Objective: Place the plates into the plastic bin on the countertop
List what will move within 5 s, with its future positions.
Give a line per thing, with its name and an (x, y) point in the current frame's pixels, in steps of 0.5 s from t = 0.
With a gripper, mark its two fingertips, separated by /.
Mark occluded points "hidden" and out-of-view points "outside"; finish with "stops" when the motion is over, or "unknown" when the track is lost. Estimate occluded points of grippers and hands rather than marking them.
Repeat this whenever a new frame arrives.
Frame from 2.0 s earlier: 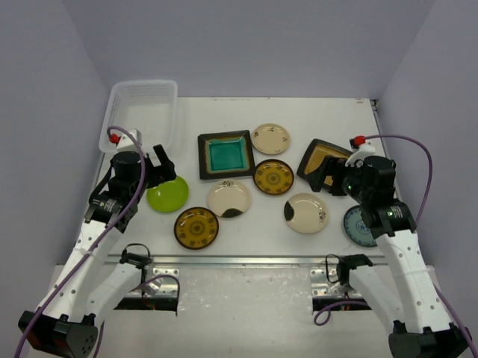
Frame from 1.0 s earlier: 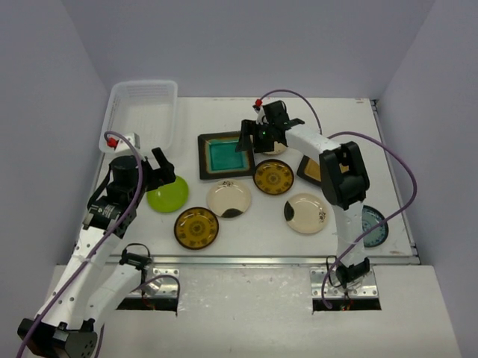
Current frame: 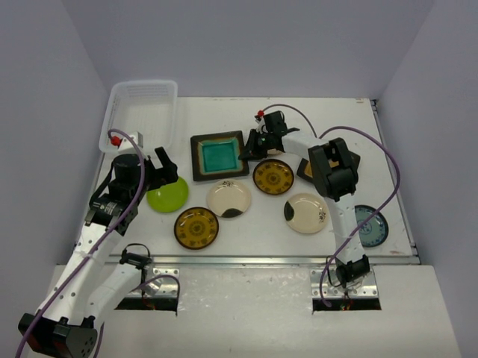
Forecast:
teal square plate: (220, 156) (219, 154) (230, 148) (226, 143) (226, 150) (198, 139) (153, 119) (147, 115) (142, 112) (145, 112) (147, 119)
robot's left gripper: (148, 171)/(175, 166) (151, 170)/(178, 165) (171, 169)/(193, 163) (197, 164)/(212, 159) (207, 151)/(207, 151) (191, 149)/(192, 149) (129, 131)/(129, 131) (123, 118)/(123, 118) (134, 122)/(134, 121) (141, 122)/(139, 99) (144, 138)/(144, 115)
robot's right gripper: (240, 158)/(242, 158) (239, 154)/(239, 154) (255, 151)/(255, 151) (252, 145)/(252, 145) (252, 148)/(252, 148) (272, 140)/(272, 148) (284, 155)/(290, 160) (286, 171)/(292, 175) stops

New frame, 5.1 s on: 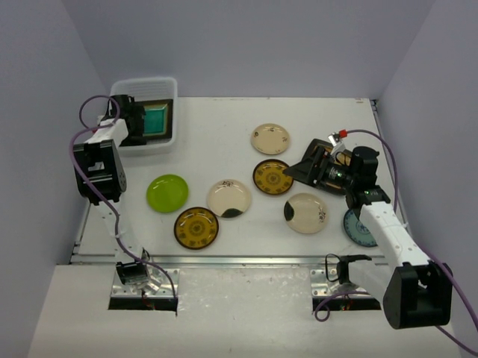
amber square plate: (328, 166) (328, 166) (328, 166) (328, 166) (327, 165) (323, 161) (322, 158) (309, 163) (294, 163) (284, 160) (272, 158)
robot's left gripper: (144, 138)/(144, 115) (125, 111)/(129, 86) (178, 139)/(189, 122) (186, 168)/(206, 164) (190, 180)/(209, 179) (191, 181)/(210, 179) (199, 178)/(214, 176) (210, 167)/(221, 163) (221, 172)/(231, 165) (243, 182)/(252, 176) (249, 176)/(257, 169)
robot's right gripper: (285, 171)/(293, 176) (288, 157)/(302, 166) (327, 157)/(347, 172) (343, 170)/(363, 184) (335, 173)/(346, 184) (338, 178)/(339, 179) (343, 159)/(343, 160) (331, 152)/(331, 152) (319, 156)/(319, 156) (307, 146)/(307, 146) (298, 143)/(298, 144)

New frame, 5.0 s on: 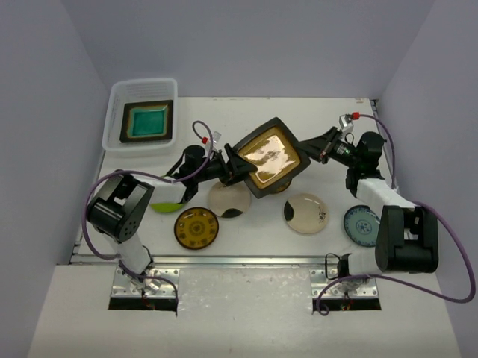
amber square plate: (271, 157) (259, 147) (194, 113) (141, 101) (138, 116) (144, 119) stops
cream plate with dark patch: (229, 198) (229, 198) (229, 198) (229, 198) (229, 198) (229, 198) (229, 198) (229, 198) (229, 198) (230, 196) (221, 184)
robot's left gripper: (250, 175)/(257, 169) (254, 165)/(254, 165) (185, 115)/(185, 115) (121, 117)/(121, 116) (138, 127)/(138, 126) (144, 131)/(146, 108) (138, 127)/(143, 103) (166, 111)/(180, 97) (163, 168)/(185, 163) (171, 176)/(191, 171) (202, 181)/(208, 180)
robot's right gripper: (297, 144)/(297, 144) (297, 142)/(297, 142) (297, 146)/(301, 158) (298, 150)/(302, 161) (296, 156)/(300, 167) (296, 156)/(299, 167) (283, 157)/(290, 167) (242, 189)/(258, 192) (244, 196)/(251, 198) (249, 194)/(249, 194) (241, 177)/(241, 177)

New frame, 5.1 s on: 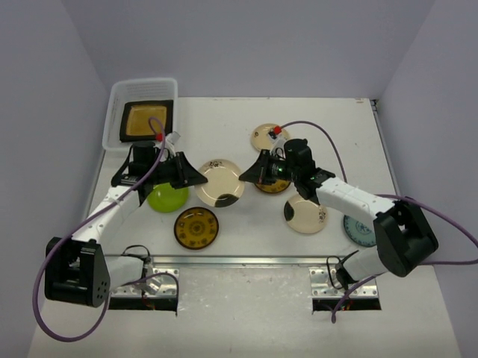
cream plate with dark patch: (220, 183) (168, 126) (139, 101) (143, 114) (146, 119) stops
yellow patterned round plate: (196, 228) (196, 228) (196, 228) (196, 228) (196, 228) (196, 229) (211, 213) (229, 195) (231, 193) (208, 166) (154, 115)
robot's left gripper: (205, 180)/(206, 180) (165, 132)/(165, 132) (128, 103)/(128, 103) (127, 120)/(138, 101) (127, 131)/(140, 112) (126, 110)/(141, 94) (174, 172)/(191, 163) (191, 195)/(207, 189) (203, 197)/(216, 191) (215, 176)/(215, 176) (122, 121)/(122, 121)
robot's right gripper: (240, 177)/(240, 177) (258, 169)/(271, 174) (270, 178)/(284, 182) (259, 188)/(275, 191) (218, 211)/(235, 209) (211, 221)/(214, 221) (236, 205)/(236, 205) (251, 188)/(251, 188) (251, 186)/(251, 186) (249, 178)/(257, 180) (255, 187)/(271, 191)

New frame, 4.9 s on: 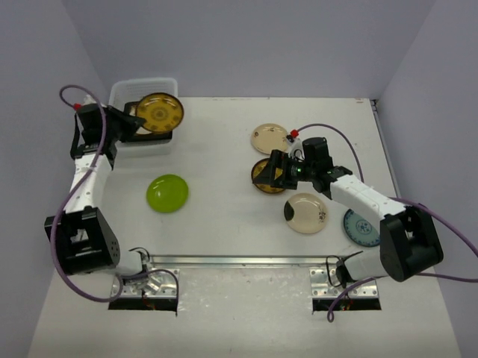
yellow patterned round plate: (159, 113) (139, 123) (146, 119) stops
lime green plate: (167, 193) (167, 193) (167, 193) (168, 193) (171, 194) (212, 170) (204, 162) (145, 112) (143, 110) (144, 114) (144, 118)
robot's left gripper: (144, 121)/(144, 121) (124, 125)/(125, 123) (118, 118)/(127, 97) (122, 119)/(134, 99) (141, 155)/(157, 141) (178, 169)/(196, 163) (205, 171)/(205, 171) (142, 120)/(142, 119) (134, 111)/(135, 109) (130, 120)/(141, 100) (133, 133)/(145, 115)
robot's right gripper: (254, 181)/(270, 185) (256, 195)/(271, 198) (236, 200)/(251, 202) (187, 192)/(201, 194) (188, 192)/(188, 192) (235, 163)/(235, 163) (234, 170)/(234, 170) (259, 174)/(268, 185) (274, 177)/(283, 186) (281, 170)/(298, 178) (284, 167)/(303, 174)

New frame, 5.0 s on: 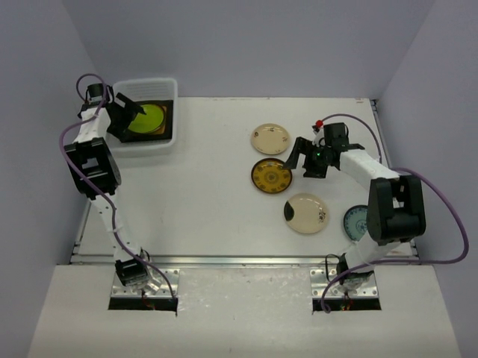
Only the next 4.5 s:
yellow patterned round plate: (271, 175) (271, 176) (267, 177) (257, 178) (223, 150) (162, 115) (122, 110) (140, 113) (145, 113) (146, 116)
robot's left gripper: (133, 132)/(145, 114) (131, 94)/(147, 78) (203, 175)/(219, 169) (230, 186)/(242, 183) (232, 166)/(232, 166) (128, 115)/(128, 115) (115, 119)/(115, 119) (136, 121)/(136, 121) (136, 124)/(145, 105) (134, 122)/(146, 103)
robot's right gripper: (284, 167)/(303, 174) (288, 174)/(300, 178) (286, 180)/(286, 180) (276, 180)/(276, 180) (268, 175)/(277, 184) (271, 176)/(282, 185) (272, 180)/(283, 188) (271, 183)/(282, 193) (271, 184)/(281, 194) (273, 169)/(287, 178)

